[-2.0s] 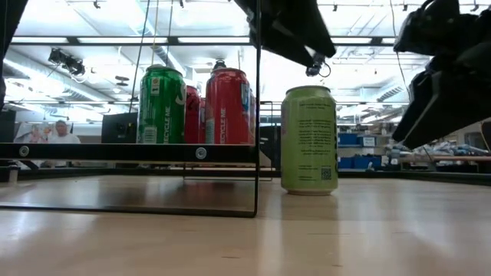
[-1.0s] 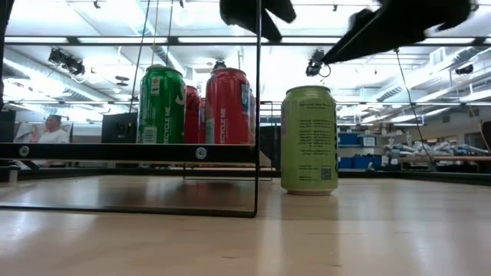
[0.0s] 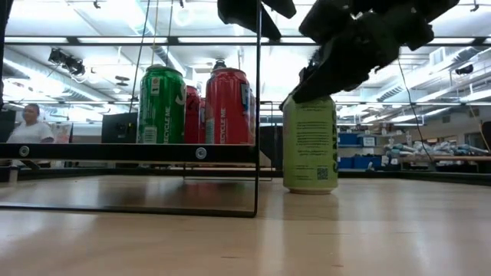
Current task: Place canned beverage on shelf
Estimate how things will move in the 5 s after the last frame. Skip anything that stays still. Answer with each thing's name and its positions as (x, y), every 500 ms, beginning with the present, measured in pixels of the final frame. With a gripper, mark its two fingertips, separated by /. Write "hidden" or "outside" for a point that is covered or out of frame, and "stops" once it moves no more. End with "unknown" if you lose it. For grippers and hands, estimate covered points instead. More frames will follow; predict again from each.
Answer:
light green Sanzo can: (310, 142) (314, 143) (317, 143) (317, 143) (317, 143) (315, 142) (310, 141) (308, 140) (308, 140) (308, 140) (312, 115)
robot's left gripper: (279, 39)/(293, 16) (279, 39)/(293, 16) (292, 35)/(310, 1) (315, 76)/(334, 53) (313, 88)/(329, 75) (315, 88)/(326, 69) (311, 87)/(312, 73) (315, 88)/(309, 80) (320, 101)/(318, 91) (317, 111)/(312, 105) (316, 126)/(310, 124)
robot's right gripper: (295, 103)/(283, 112) (286, 96)/(294, 109) (328, 47)/(323, 64) (369, 107)/(361, 114) (339, 132)/(339, 135) (323, 140)/(318, 145) (333, 144)/(317, 153) (338, 137)/(321, 147) stops

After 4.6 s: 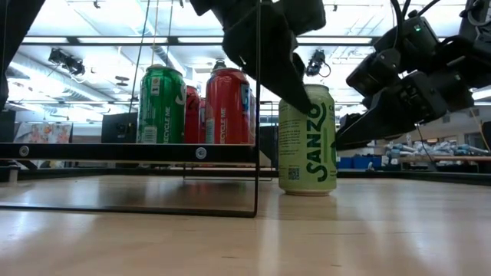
light green Sanzo can: (308, 140) (313, 108) (318, 76) (281, 48) (207, 71) (182, 71) (172, 62) (168, 58) (166, 59) (164, 61) (162, 67)
robot's left gripper: (316, 115)/(310, 111) (316, 127)/(309, 126) (322, 90)/(319, 82) (290, 44)/(291, 18) (230, 64)/(218, 51) (195, 44)/(186, 21) (181, 57)/(174, 30) (183, 58)/(177, 31) (181, 60)/(176, 36) (180, 62)/(174, 37) (177, 65)/(170, 40)

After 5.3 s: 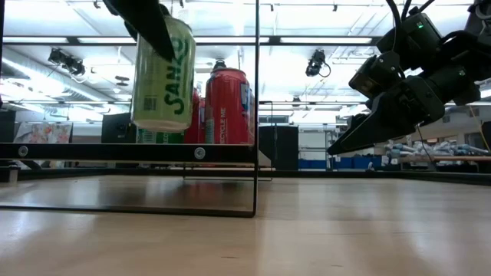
light green Sanzo can: (163, 74) (180, 76) (205, 72) (220, 71) (230, 72) (231, 83) (231, 85) (232, 90) stops
black metal shelf rack: (127, 130) (127, 130) (137, 130) (141, 130) stops
robot's left gripper: (178, 71)/(173, 56) (192, 73)/(189, 57) (213, 73)/(213, 54) (223, 63)/(224, 41) (233, 72)/(240, 52) (236, 82)/(242, 61) (235, 82)/(241, 62) (234, 81)/(239, 57) (238, 16)/outside outside (174, 22)/outside
robot's right gripper: (342, 144)/(328, 152) (343, 147)/(329, 154) (342, 146)/(328, 153) (342, 145)/(328, 152) (340, 143)/(327, 150) (341, 143)/(327, 151) (341, 143)/(327, 151) (341, 143)/(327, 151) (342, 142)/(328, 150) (356, 76)/(340, 95) (374, 34)/(355, 60)

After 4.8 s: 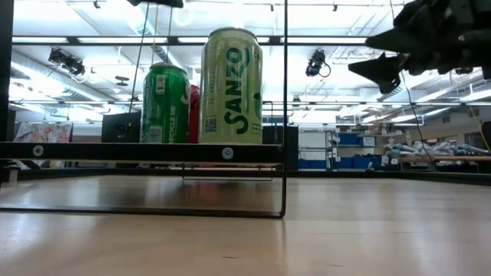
robot's left gripper: (186, 6)/outside (166, 45)/(165, 24) (145, 58)/(130, 37) (127, 63)/(102, 39) (126, 64)/(101, 33) stops
robot's right gripper: (365, 42)/(348, 67) (381, 14)/(364, 42) outside/(380, 32) (396, 3)/(379, 39) stops

